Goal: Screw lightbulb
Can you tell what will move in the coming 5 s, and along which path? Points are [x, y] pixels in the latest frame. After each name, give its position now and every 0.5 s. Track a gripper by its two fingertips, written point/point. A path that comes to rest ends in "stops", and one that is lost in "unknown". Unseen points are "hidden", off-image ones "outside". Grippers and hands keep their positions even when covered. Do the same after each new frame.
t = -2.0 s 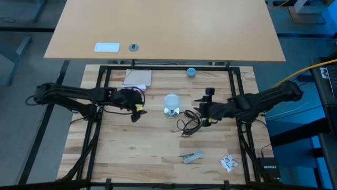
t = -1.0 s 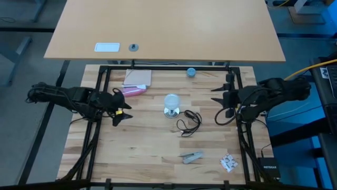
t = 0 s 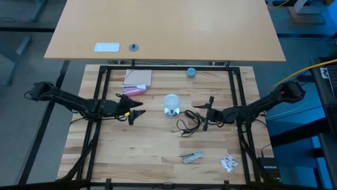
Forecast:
robot's left gripper: [143, 104]/[146, 111] [147, 109]/[150, 114] [151, 108]/[154, 114] stops
robot's right gripper: [191, 113]/[193, 107] [190, 115]/[191, 109] [187, 113]/[189, 108] [186, 106]/[189, 102] [185, 110]/[186, 105] [181, 112]/[184, 105] [180, 112]/[182, 105] [180, 115]/[182, 108] [176, 110]/[179, 104] [171, 111]/[174, 104] [166, 109]/[168, 103]

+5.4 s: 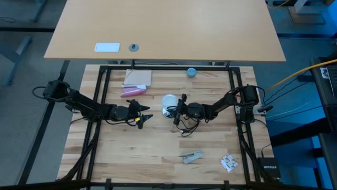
white lightbulb: [170, 102] [169, 102] [169, 102] [168, 100] [166, 98] [165, 102] [165, 106] [165, 109] [166, 113] stops
chrome lamp base: [170, 111] [169, 110] [168, 110] [165, 106] [161, 101] [159, 105] [160, 107] [159, 111] [159, 114] [159, 118] [158, 115]
black power cord: [189, 123] [188, 123] [187, 122] [183, 121] [178, 119] [178, 119] [178, 119] [174, 126] [171, 133] [167, 140] [165, 138]
robot's left gripper: [150, 108]/[153, 115] [150, 108]/[153, 115] [150, 109]/[153, 115] [151, 111]/[153, 117] [161, 116]/[165, 119] [160, 110]/[165, 113] [160, 111]/[163, 113] [156, 114]/[157, 116] [154, 112]/[155, 113] [154, 99]/[156, 100] [153, 104]/[153, 106]
robot's right gripper: [166, 109]/[168, 103] [167, 108]/[169, 102] [166, 107]/[168, 102] [165, 104]/[166, 99] [160, 100]/[162, 95] [159, 105]/[160, 100] [159, 109]/[159, 104] [159, 116]/[158, 111] [159, 118]/[159, 113] [160, 122]/[159, 116] [159, 116]/[159, 110]

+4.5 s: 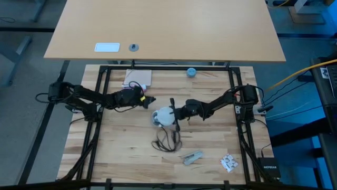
white lightbulb: [166, 116] [166, 114] [165, 112] [166, 110] [166, 110] [166, 110] [166, 110] [166, 110] [165, 110] [165, 109] [164, 108]
chrome lamp base: [159, 118] [158, 115] [158, 112] [157, 110] [157, 109] [156, 108] [156, 108] [156, 107] [156, 107] [157, 107] [159, 108]
black power cord: [167, 140] [165, 138] [163, 136] [161, 134] [159, 132] [156, 132] [152, 131] [148, 131] [144, 130] [144, 129] [148, 129]
robot's left gripper: [154, 99]/[156, 100] [153, 104]/[153, 106] [152, 110]/[152, 113] [150, 117]/[150, 120] [151, 111]/[153, 113] [153, 110]/[153, 111] [152, 107]/[152, 108] [151, 101]/[152, 101] [153, 93]/[154, 94] [152, 97]/[153, 99] [142, 115]/[144, 117]
robot's right gripper: [160, 122]/[159, 116] [159, 116]/[159, 110] [159, 115]/[159, 110] [158, 112]/[158, 107] [158, 111]/[159, 105] [158, 113]/[158, 107] [158, 117]/[158, 111] [158, 116]/[158, 111] [158, 117]/[158, 111] [158, 110]/[158, 105] [158, 109]/[158, 103]

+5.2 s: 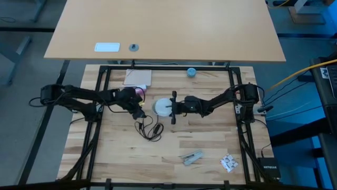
chrome lamp base: [160, 108] [161, 108] [162, 108] [162, 109] [163, 112] [163, 111] [163, 110] [163, 108] [164, 109] [164, 112] [164, 117]
black power cord: [150, 129] [150, 129] [151, 129] [151, 129] [151, 131] [151, 131] [152, 130] [152, 127] [150, 126] [147, 123] [143, 114]
robot's left gripper: [145, 114]/[146, 117] [153, 113]/[156, 116] [159, 118]/[162, 121] [158, 119]/[160, 120] [156, 120]/[156, 120] [156, 122]/[158, 124] [158, 121]/[160, 123] [157, 119]/[159, 121] [154, 119]/[156, 123] [150, 115]/[152, 119] [148, 107]/[151, 111]
robot's right gripper: [159, 109]/[159, 104] [160, 107]/[160, 102] [159, 107]/[160, 102] [159, 110]/[160, 105] [160, 112]/[160, 107] [160, 111]/[160, 106] [160, 109]/[161, 104] [161, 105]/[162, 101] [160, 106]/[162, 101] [160, 109]/[161, 105] [160, 117]/[160, 112]

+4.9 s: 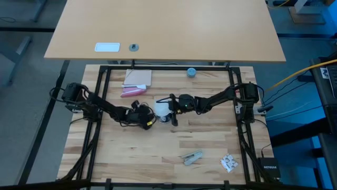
black power cord: [143, 116] [144, 105] [145, 106] [145, 105] [145, 104] [146, 103] [163, 99] [175, 102] [178, 102] [179, 102] [181, 102]
robot's left gripper: [149, 110]/[151, 113] [149, 96]/[152, 99] [152, 94]/[155, 97] [148, 109]/[150, 113] [158, 120]/[159, 124] [158, 117]/[160, 120] [156, 113]/[158, 116] [156, 105]/[158, 109] [154, 114]/[155, 118] [160, 121]/[161, 125] [159, 117]/[161, 120]

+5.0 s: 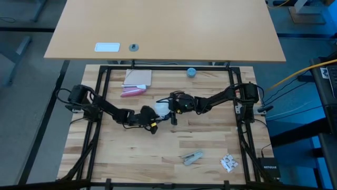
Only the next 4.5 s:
black power cord: [181, 102] [184, 126] [181, 128] [177, 130] [171, 133] [164, 135] [158, 137] [155, 138] [154, 135] [154, 134]
robot's left gripper: [159, 117]/[161, 120] [157, 111]/[159, 114] [157, 106]/[159, 110] [156, 114]/[158, 118] [161, 117]/[163, 120] [159, 117]/[161, 120] [157, 110]/[159, 113] [154, 102]/[157, 105] [155, 108]/[157, 112] [159, 118]/[161, 122]

